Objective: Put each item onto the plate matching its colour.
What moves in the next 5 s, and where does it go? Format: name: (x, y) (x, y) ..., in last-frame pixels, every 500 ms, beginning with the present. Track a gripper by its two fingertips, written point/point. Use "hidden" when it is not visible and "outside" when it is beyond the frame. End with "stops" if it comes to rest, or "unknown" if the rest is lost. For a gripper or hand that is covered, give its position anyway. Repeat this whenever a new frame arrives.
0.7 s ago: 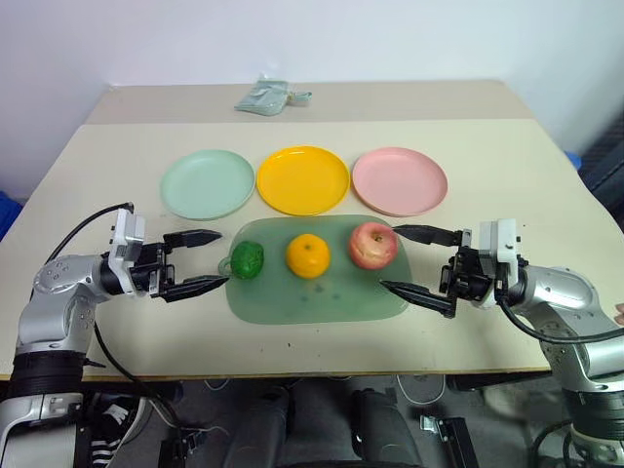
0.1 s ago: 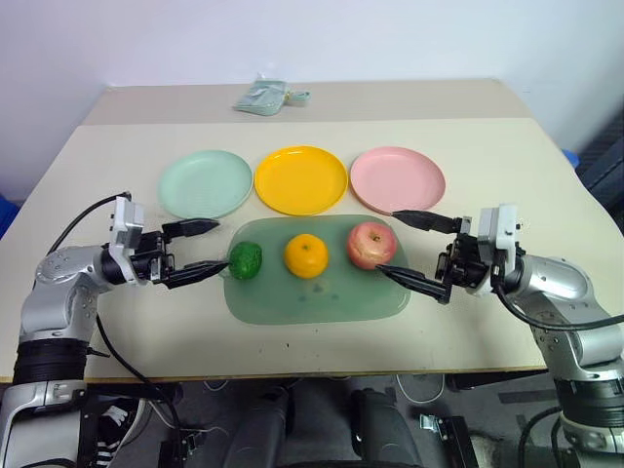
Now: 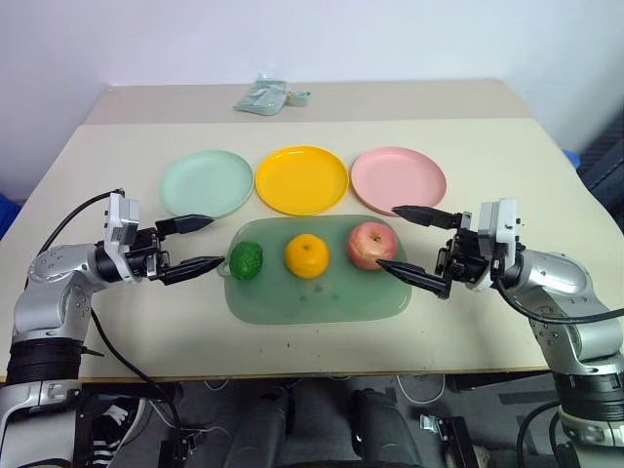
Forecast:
green lime: (246, 260) (246, 257) (246, 254) (228, 221) (197, 177) (192, 183) hidden hidden (175, 192) stops
orange: (307, 255) (307, 255) (307, 255) (307, 255) (307, 255) (307, 255) (307, 256) (308, 257) (309, 257) (294, 196) (293, 172)
left gripper: (215, 219)/(226, 258) (231, 226)/(245, 262) (247, 232)/(264, 265) (223, 205)/(246, 227) (185, 164)/(220, 173) (206, 164)/(238, 175) (253, 164)/(277, 193) (283, 200)/(298, 231) (312, 235)/(318, 268) (285, 178)/(307, 198) (278, 153)/(309, 166)
right gripper: (391, 209)/(375, 260) (379, 214)/(368, 272) (367, 220)/(361, 283) (364, 192)/(350, 247) (363, 160)/(336, 203) (359, 167)/(333, 208) (358, 184)/(338, 229) (367, 198)/(351, 246) (376, 213)/(365, 262) (386, 179)/(364, 220) (393, 155)/(363, 189)

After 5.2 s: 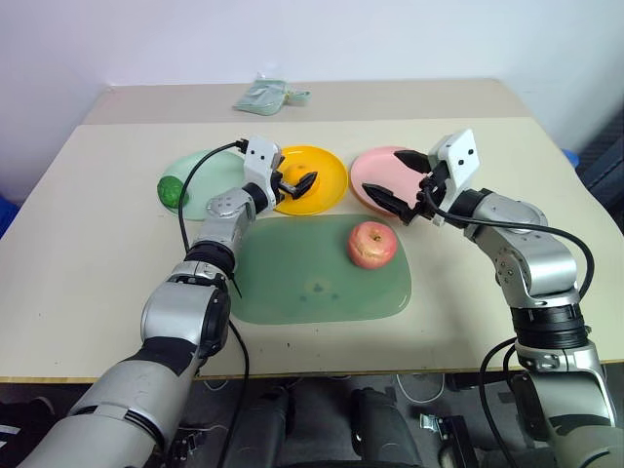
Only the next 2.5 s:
red apple: (371, 245) (370, 245) (369, 246) (365, 231) (400, 173) (391, 164)
left gripper: (284, 158)/(317, 172) (283, 177)/(305, 201) (283, 195)/(293, 231) (283, 197)/(291, 235) (284, 177)/(300, 214) (282, 174)/(301, 209)
right gripper: (394, 152)/(362, 184) (385, 184)/(359, 218) (375, 216)/(356, 252) (374, 210)/(355, 237) (409, 161)/(388, 173) (417, 146)/(386, 161)

